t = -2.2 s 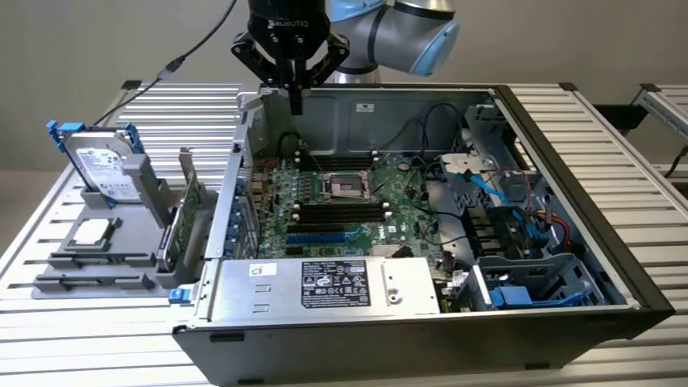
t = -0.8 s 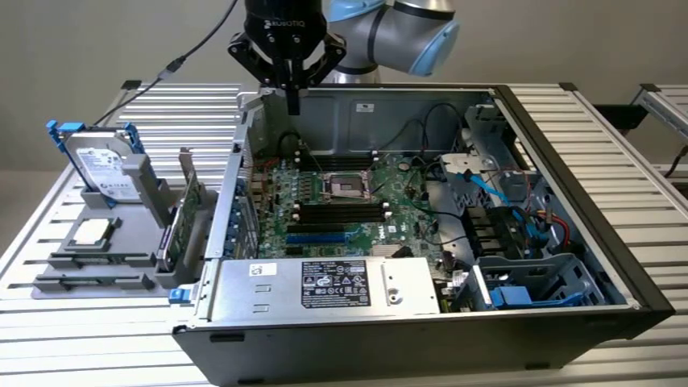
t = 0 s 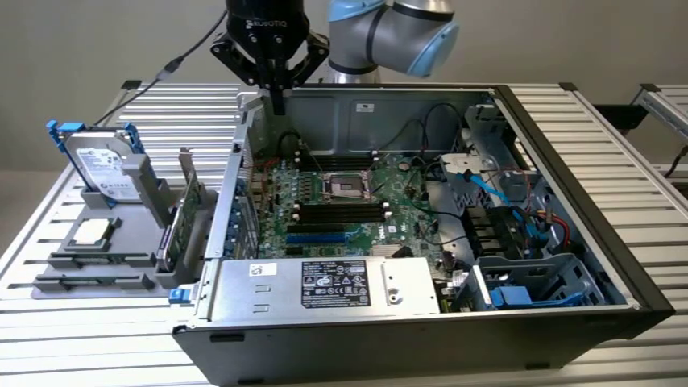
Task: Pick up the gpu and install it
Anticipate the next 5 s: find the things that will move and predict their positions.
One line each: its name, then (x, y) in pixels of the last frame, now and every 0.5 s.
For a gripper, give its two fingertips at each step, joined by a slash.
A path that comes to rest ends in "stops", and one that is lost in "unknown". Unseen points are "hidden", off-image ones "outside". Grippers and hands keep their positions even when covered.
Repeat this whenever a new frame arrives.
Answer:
gripper: (279, 111)/(279, 111) (262, 111)/(262, 111) (244, 112)/(243, 112) (225, 112)/(225, 112) (207, 113)/(206, 113) (189, 115)/(188, 115) (181, 117)/(181, 117) (173, 121)/(173, 121) (166, 124)/(166, 124) (158, 127)/(157, 127) (156, 128)/(156, 128)

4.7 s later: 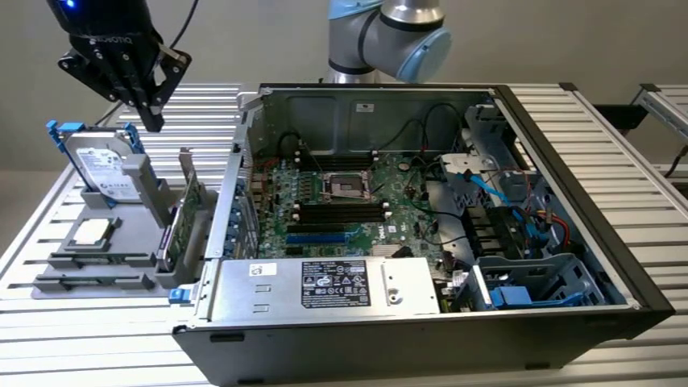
gripper: (156, 128)/(156, 128) (156, 128)/(156, 128) (156, 128)/(156, 128) (158, 128)/(154, 128) (159, 128)/(153, 128) (159, 128)/(153, 128) (166, 128)/(146, 127) (162, 133)/(140, 133) (162, 140)/(140, 139) (163, 146)/(141, 145) (164, 151)/(143, 151)

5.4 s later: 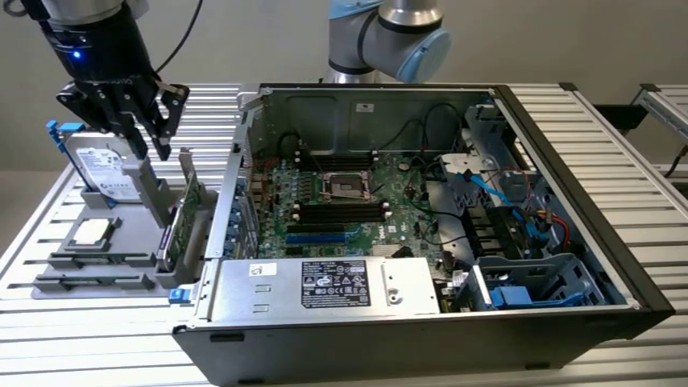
gripper: (166, 156)/(144, 155) (168, 162)/(147, 161) (171, 167)/(148, 167) (175, 172)/(148, 172) (176, 177)/(150, 178) (178, 182)/(152, 183) (180, 187)/(154, 188) (181, 192)/(155, 193) (183, 197)/(157, 198) (184, 201)/(159, 202) (185, 204)/(160, 205)

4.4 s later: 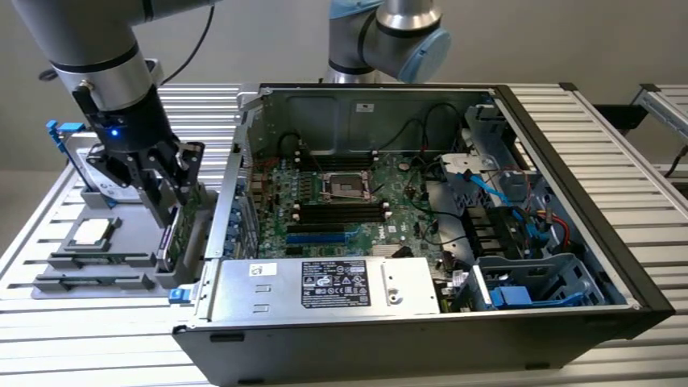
gripper: (184, 200)/(159, 201) (185, 204)/(160, 205) (186, 205)/(161, 206) (186, 206)/(161, 207) (186, 209)/(161, 210) (186, 213)/(161, 214) (188, 217)/(163, 218) (189, 220)/(164, 221) stops

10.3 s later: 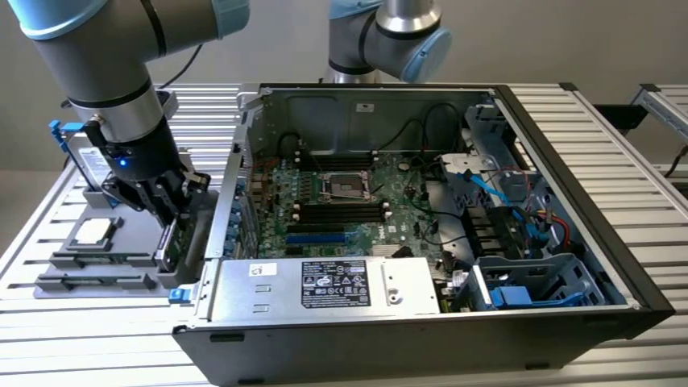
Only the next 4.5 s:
green graphics card: (178, 223) (177, 221) (176, 218) (174, 213) (172, 209) (170, 205) (167, 198) (162, 188) (157, 176) (151, 162)
gripper: (184, 225)/(173, 225) (184, 224)/(172, 223) (182, 221)/(170, 221) (181, 217)/(169, 217) (179, 213)/(166, 213) (176, 207)/(163, 207) (172, 199)/(159, 199) (167, 189)/(154, 189) (161, 177)/(148, 176) (155, 163)/(141, 163)

